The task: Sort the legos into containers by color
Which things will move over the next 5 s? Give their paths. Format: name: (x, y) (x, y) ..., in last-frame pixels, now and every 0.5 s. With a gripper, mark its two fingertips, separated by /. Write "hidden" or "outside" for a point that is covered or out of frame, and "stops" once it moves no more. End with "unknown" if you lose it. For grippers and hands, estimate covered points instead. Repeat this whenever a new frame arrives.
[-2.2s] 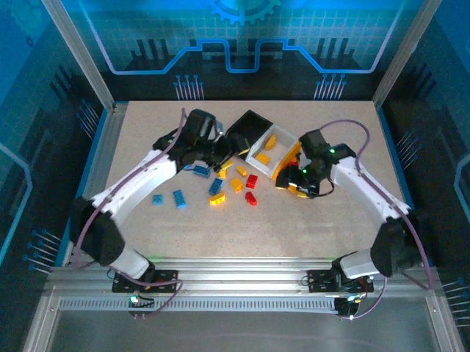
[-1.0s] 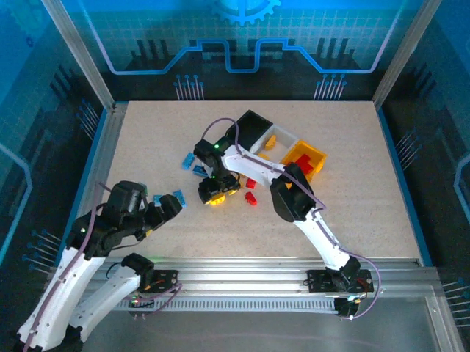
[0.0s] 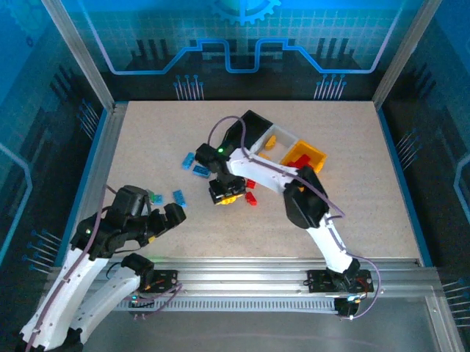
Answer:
long yellow lego brick: (228, 199) (268, 156) (274, 142) (276, 148) (277, 153) stops
long blue lego brick: (179, 199) (179, 199) (179, 199) (179, 199) (179, 199) (179, 199) (179, 199) (179, 199) (182, 195) (202, 171) (222, 147)
robot's left gripper: (160, 231)/(183, 217) (167, 226)/(188, 208) (165, 227)/(187, 208) (175, 218)/(196, 200) (167, 215)/(187, 197) (168, 204)/(187, 194) (170, 204)/(187, 197) (173, 204)/(184, 200) (178, 201)/(185, 198) (200, 193)/(206, 190) (222, 138)/(229, 135)
robot's right gripper: (221, 201)/(236, 196) (265, 153)/(280, 154) (266, 141)/(280, 142) (266, 137)/(282, 138) (270, 141)/(288, 143) (276, 159)/(295, 161) (276, 176)/(295, 178) (278, 183)/(297, 186) (276, 189)/(294, 193) (255, 209)/(273, 213) (257, 215)/(276, 219)

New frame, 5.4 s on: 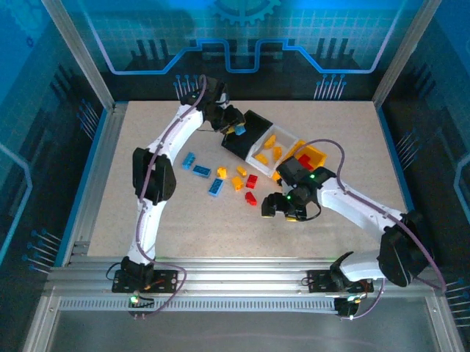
long blue lego brick: (237, 128) (249, 125) (251, 129) (249, 133) stops
robot's left gripper: (235, 129)/(242, 124) (249, 126)/(254, 119) (249, 127)/(258, 114) (234, 137)/(247, 124) (185, 165)/(208, 152) (158, 199)/(182, 186) (151, 213)/(176, 199) (144, 212)/(168, 200) (148, 200)/(170, 192) (150, 202)/(169, 195) (152, 203)/(168, 198)
robot's right gripper: (266, 215)/(286, 218) (274, 220)/(295, 224) (274, 219)/(295, 224) (265, 216)/(285, 220) (238, 207)/(257, 208) (228, 206)/(247, 206) (232, 211)/(251, 211) (234, 213)/(253, 212) (237, 212)/(257, 210) (238, 212)/(257, 210) (240, 215)/(260, 214)

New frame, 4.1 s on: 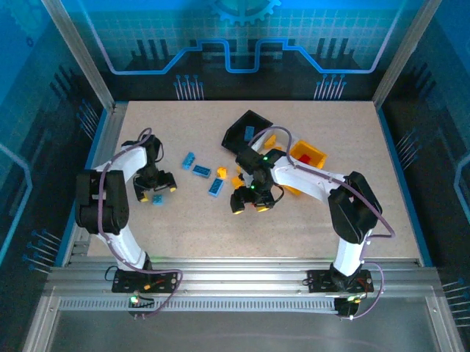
small square blue lego brick: (157, 199) (157, 199) (159, 199) (164, 200) (196, 183) (237, 135) (252, 127) (258, 133) stops
robot's left gripper: (148, 199)/(170, 191) (150, 205)/(169, 198) (154, 202)/(168, 198) (159, 202)/(166, 199) (189, 192)/(194, 187) (238, 131)/(241, 125) (249, 129)/(253, 120) (248, 134)/(254, 124) (217, 160)/(232, 162) (213, 180)/(228, 186) (212, 181)/(226, 188)
robot's right gripper: (237, 212)/(257, 210) (238, 212)/(257, 210) (241, 215)/(261, 214) (241, 215)/(261, 213) (261, 210)/(280, 213) (269, 206)/(287, 212) (275, 202)/(293, 208) (277, 206)/(296, 212) (273, 205)/(292, 210) (266, 210)/(285, 214) (266, 211)/(285, 214)

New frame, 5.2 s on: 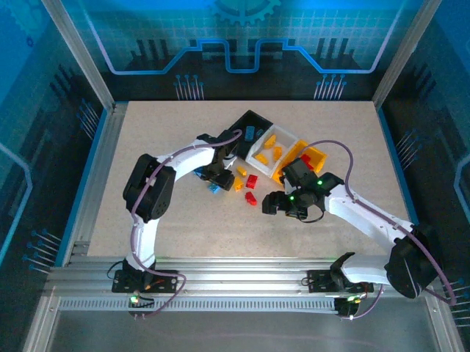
long blue lego brick: (216, 185) (216, 186) (224, 168) (242, 131) (251, 126) (246, 144) stops
robot's left gripper: (212, 182)/(225, 188) (214, 187)/(221, 190) (219, 172)/(226, 171) (246, 126)/(249, 119) (250, 129)/(253, 120) (248, 135)/(252, 125) (214, 130)/(227, 124) (181, 155)/(195, 154) (180, 160)/(194, 159) (181, 163)/(190, 163) (184, 168)/(190, 167)
robot's right gripper: (266, 211)/(285, 214) (266, 212)/(286, 215) (266, 211)/(286, 215) (271, 207)/(290, 212) (278, 212)/(297, 217) (278, 213)/(297, 218) (277, 213)/(296, 219) (272, 214)/(291, 219) (274, 215)/(293, 220) (268, 213)/(288, 217) (266, 212)/(286, 215)

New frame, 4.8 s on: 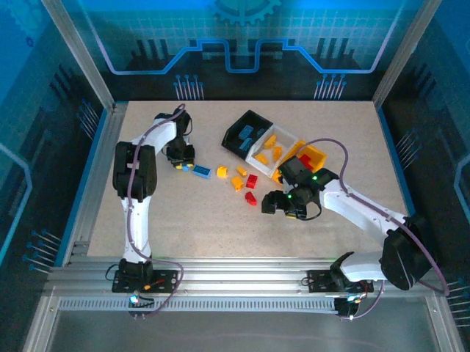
long blue lego brick: (185, 164) (194, 150) (234, 118) (245, 128) (252, 132) stops
robot's left gripper: (183, 167)/(189, 167) (197, 150)/(202, 147) (236, 120)/(239, 115) (246, 130)/(250, 125) (245, 132)/(251, 123) (235, 137)/(243, 128) (188, 179)/(207, 162) (198, 181)/(209, 160) (195, 182)/(203, 161) (196, 180)/(203, 163) (197, 181)/(203, 167)
robot's right gripper: (266, 211)/(286, 215) (268, 212)/(288, 216) (275, 213)/(294, 217) (281, 215)/(301, 220) (282, 217)/(302, 222) (281, 215)/(300, 221) (267, 212)/(287, 217) (264, 210)/(284, 213) (267, 212)/(286, 215) (269, 212)/(288, 215) (271, 214)/(291, 217)

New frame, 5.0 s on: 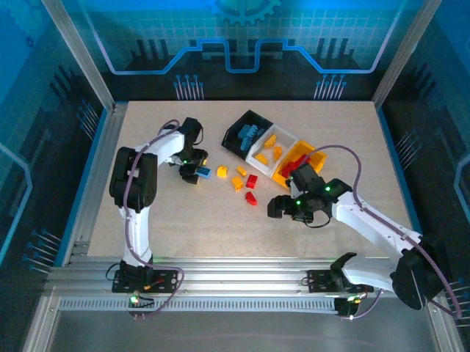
long blue lego brick: (202, 172) (201, 173) (199, 173) (217, 142) (243, 119) (252, 122) (250, 126) stops
robot's left gripper: (197, 181)/(203, 167) (197, 183)/(201, 173) (196, 182)/(199, 175) (207, 147)/(211, 139) (249, 118)/(252, 109) (248, 123)/(253, 110) (224, 131)/(241, 117) (209, 154)/(233, 156) (212, 164)/(230, 168) (212, 169)/(228, 172) (214, 173)/(221, 174)

